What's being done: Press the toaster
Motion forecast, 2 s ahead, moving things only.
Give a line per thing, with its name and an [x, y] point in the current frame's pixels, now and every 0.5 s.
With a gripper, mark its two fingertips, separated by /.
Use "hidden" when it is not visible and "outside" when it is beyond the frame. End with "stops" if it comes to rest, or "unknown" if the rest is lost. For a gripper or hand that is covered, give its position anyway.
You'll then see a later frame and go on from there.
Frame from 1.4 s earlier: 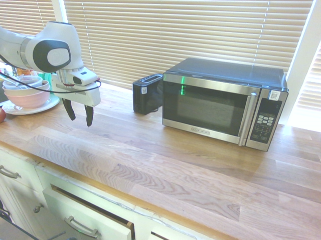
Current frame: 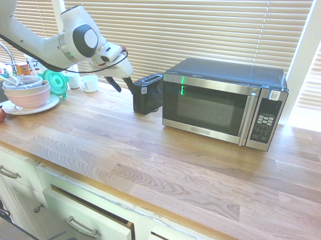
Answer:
gripper: [133, 90]/[121, 89] [142, 84]/[129, 83] [140, 86]/[127, 85] [137, 85]/[128, 85] [137, 79]/[134, 79]

